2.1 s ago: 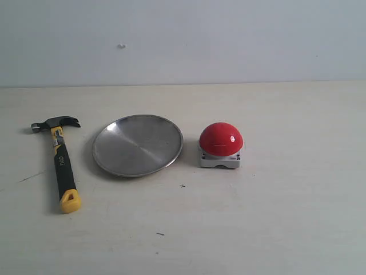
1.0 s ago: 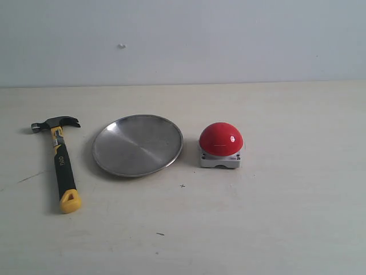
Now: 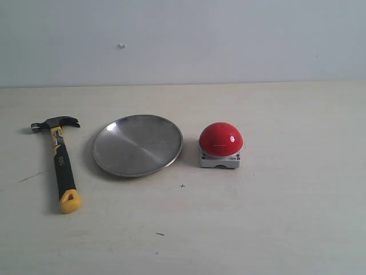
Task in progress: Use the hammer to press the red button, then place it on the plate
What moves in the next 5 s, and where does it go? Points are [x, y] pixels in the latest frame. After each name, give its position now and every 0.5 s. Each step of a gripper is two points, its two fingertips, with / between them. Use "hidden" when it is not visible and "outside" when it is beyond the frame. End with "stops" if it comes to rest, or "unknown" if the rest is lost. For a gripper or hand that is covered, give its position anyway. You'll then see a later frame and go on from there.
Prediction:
robot's left gripper: outside outside outside outside [29, 133]/[69, 122] [50, 145]/[76, 133] [48, 141]/[74, 130] [53, 136]/[79, 125] [53, 136]/[79, 125] [50, 134]/[75, 124] [54, 118]/[78, 108]

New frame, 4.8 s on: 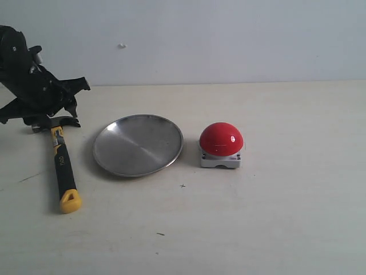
black and yellow claw hammer: [61, 160] [61, 160] [61, 160] [61, 160] [64, 158] [64, 158] [64, 158] [68, 157] [75, 154] stops
robot's left gripper: [51, 126]/[76, 115] [37, 128]/[60, 114] [39, 138]/[60, 123] [48, 141]/[69, 127] [52, 137]/[71, 123] [45, 142]/[66, 129] [51, 149]/[69, 137] [54, 147]/[67, 139] stops

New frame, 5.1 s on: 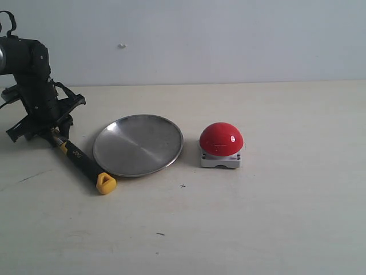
black and yellow claw hammer: [75, 154] [75, 154] [58, 157] [27, 162] [19, 164] [11, 167] [45, 159] [90, 149] [152, 155] [174, 156] [206, 152]
robot's left gripper: [54, 147]/[66, 139] [54, 147]/[66, 139] [45, 142]/[59, 138] [29, 140]/[44, 141] [29, 140]/[44, 142] [18, 148]/[33, 149] [26, 128]/[42, 128] [106, 118]/[121, 118] [168, 124]/[183, 123] [190, 121]/[202, 116] [218, 108]/[227, 99]

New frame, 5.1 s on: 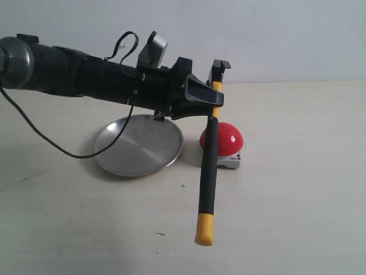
black and yellow claw hammer: [210, 151] [192, 164] [184, 159] [177, 153] [176, 152] [176, 153] [177, 153] [180, 148] [178, 152] [174, 152] [171, 144]
robot's left gripper: [218, 109]/[226, 100] [199, 122]/[205, 114] [194, 119]/[199, 110] [179, 116]/[185, 107] [176, 115]/[183, 106] [176, 115]/[183, 106] [178, 115]/[184, 105] [176, 109]/[183, 100] [176, 109]/[189, 85] [164, 101]/[174, 76] [159, 106]/[170, 81]
robot's right gripper: outside outside [359, 145]/[359, 145] [249, 131]/[250, 131] [166, 181]/[204, 173] [150, 192]/[188, 184] [153, 193]/[180, 189] [161, 194]/[175, 192] [161, 199]/[175, 197] [160, 195]/[173, 192] [157, 184]/[170, 182]

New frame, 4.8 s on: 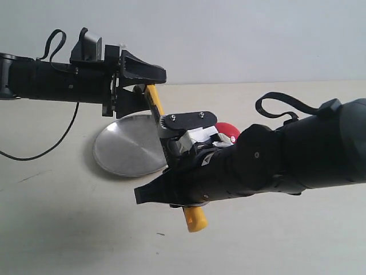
black and yellow claw hammer: [170, 150] [172, 133] [215, 111] [301, 112] [303, 129] [296, 148] [281, 106] [257, 96] [231, 96] [191, 96] [170, 112]
robot's left gripper: [159, 104]/[170, 78] [148, 111]/[159, 88] [105, 84]/[112, 69] [73, 99]/[73, 99] [71, 209]/[71, 209] [54, 209]/[54, 210] [51, 207]/[52, 208] [51, 207]/[52, 208] [51, 207]/[52, 208] [14, 175]/[14, 175] outside
robot's right gripper: [158, 190]/[171, 187] [156, 176]/[169, 174] [200, 157]/[213, 155] [289, 165]/[304, 161] [287, 182]/[303, 179] [280, 193]/[296, 190] [268, 166]/[283, 163] [260, 182]/[274, 179] [242, 172]/[256, 170] [163, 133]/[177, 133] [152, 164]/[165, 165]

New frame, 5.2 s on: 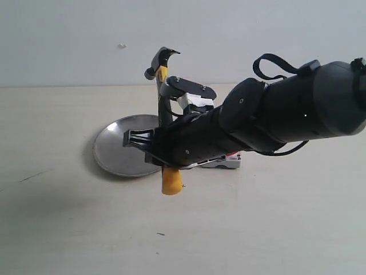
black and yellow claw hammer: [165, 120] [154, 120] [151, 123] [149, 125] [145, 131] [140, 136] [132, 141] [129, 144] stops
robot's left gripper: outside outside outside [28, 185]/[28, 185] stops
robot's right gripper: [146, 156]/[159, 158] [135, 159]/[148, 160] [135, 160]/[148, 160] [132, 168]/[145, 169] [121, 166]/[133, 171] [102, 162]/[113, 167] [101, 167]/[112, 173] [100, 171]/[111, 177] [104, 167]/[114, 173] [105, 167]/[115, 173] [103, 163]/[118, 172]

